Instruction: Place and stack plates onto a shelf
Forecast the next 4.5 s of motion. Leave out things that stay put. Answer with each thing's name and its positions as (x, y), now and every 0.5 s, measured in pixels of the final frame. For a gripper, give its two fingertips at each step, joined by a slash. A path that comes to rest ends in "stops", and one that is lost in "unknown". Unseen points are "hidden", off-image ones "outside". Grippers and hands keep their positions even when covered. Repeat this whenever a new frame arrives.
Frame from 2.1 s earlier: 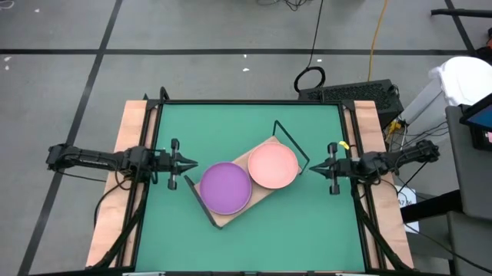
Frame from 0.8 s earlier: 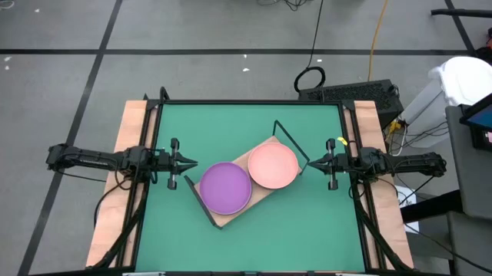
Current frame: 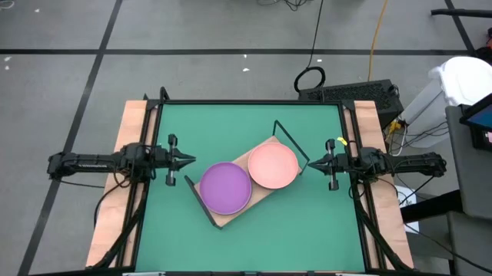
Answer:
robot's left gripper: (196, 159)/(196, 161) (193, 162)/(193, 164) (192, 169)/(192, 171) stops

